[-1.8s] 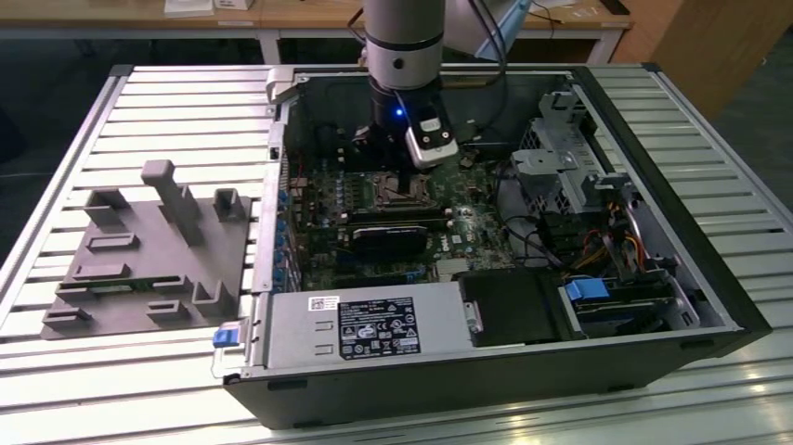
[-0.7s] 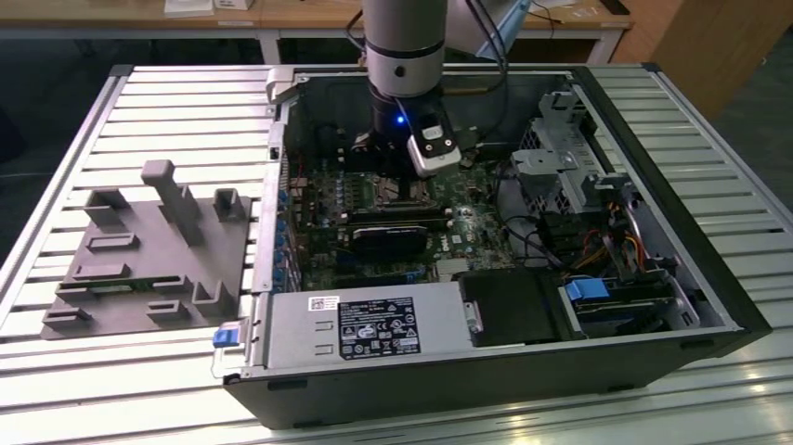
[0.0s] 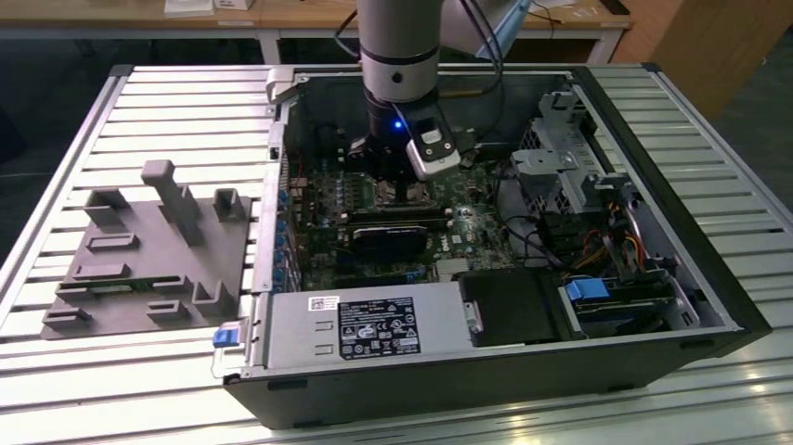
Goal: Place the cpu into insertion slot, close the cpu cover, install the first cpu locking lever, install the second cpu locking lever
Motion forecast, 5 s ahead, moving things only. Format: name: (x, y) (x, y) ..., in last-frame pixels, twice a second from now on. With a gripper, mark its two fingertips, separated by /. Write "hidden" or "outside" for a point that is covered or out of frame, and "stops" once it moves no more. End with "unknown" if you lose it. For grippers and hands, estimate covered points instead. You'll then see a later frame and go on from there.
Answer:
gripper: (400, 204)/(400, 204) (397, 206)/(397, 206) (395, 205)/(395, 205) (392, 207)/(392, 207) (389, 208)/(389, 208) (387, 210)/(387, 210) (385, 211)/(385, 211) (383, 211)/(383, 211) stops

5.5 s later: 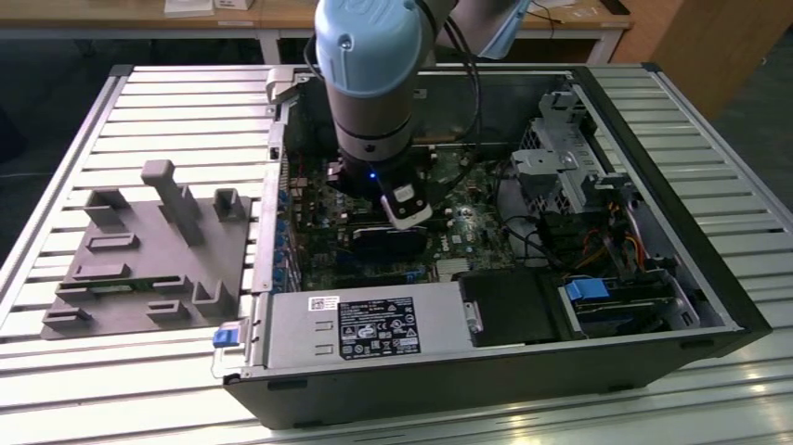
gripper: (378, 210)/(378, 210) (377, 208)/(377, 208) (377, 207)/(377, 207) (377, 205)/(377, 205) (377, 199)/(377, 199) (377, 193)/(377, 193) (377, 187)/(377, 187) (378, 185)/(378, 185) (382, 188)/(382, 188) (389, 189)/(389, 189) (395, 191)/(394, 191)

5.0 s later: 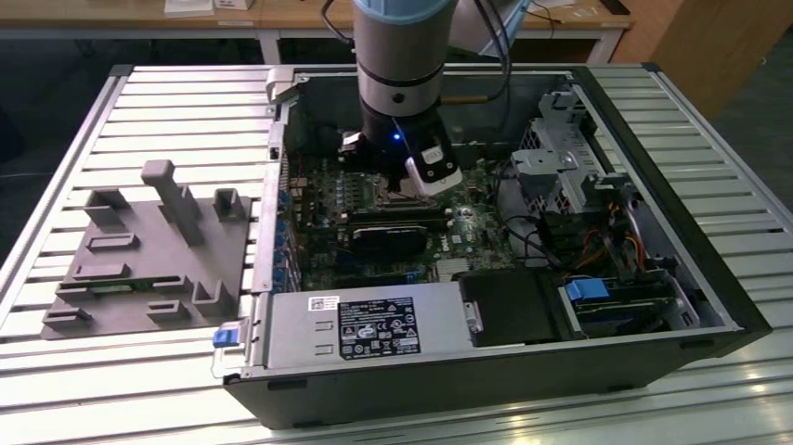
gripper: (395, 191)/(394, 191) (397, 194)/(397, 194) (396, 198)/(396, 198) (395, 202)/(395, 202) (391, 205)/(391, 205) (386, 208)/(386, 208) (384, 209)/(383, 209) (381, 209)/(381, 209) stops

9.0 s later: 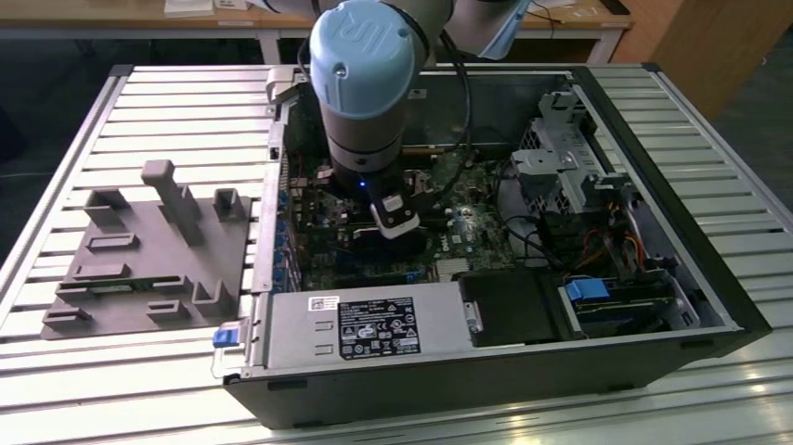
gripper: (368, 210)/(368, 210) (372, 209)/(372, 209) (373, 210)/(373, 210) (373, 210)/(372, 210) (373, 210)/(373, 210) (373, 208)/(372, 208) (372, 208)/(372, 208) (372, 205)/(372, 205) (373, 202)/(373, 202) (374, 202)/(374, 202) (383, 202)/(382, 202)

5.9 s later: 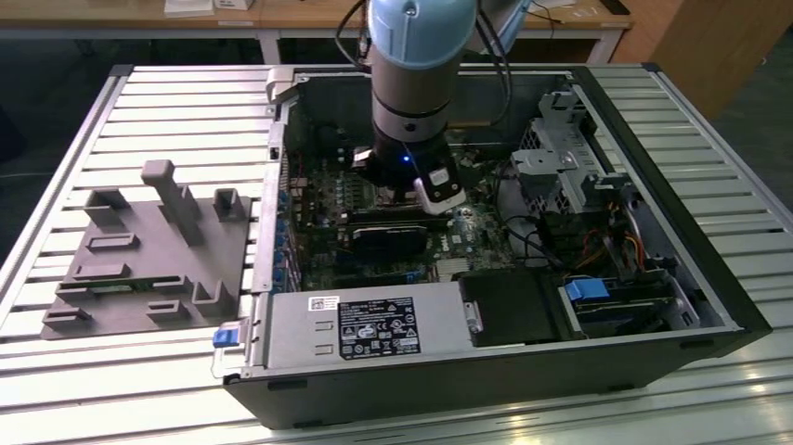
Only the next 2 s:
gripper: (400, 201)/(400, 201) (404, 198)/(404, 198) (403, 194)/(403, 194) (402, 190)/(402, 190) (403, 185)/(402, 185)

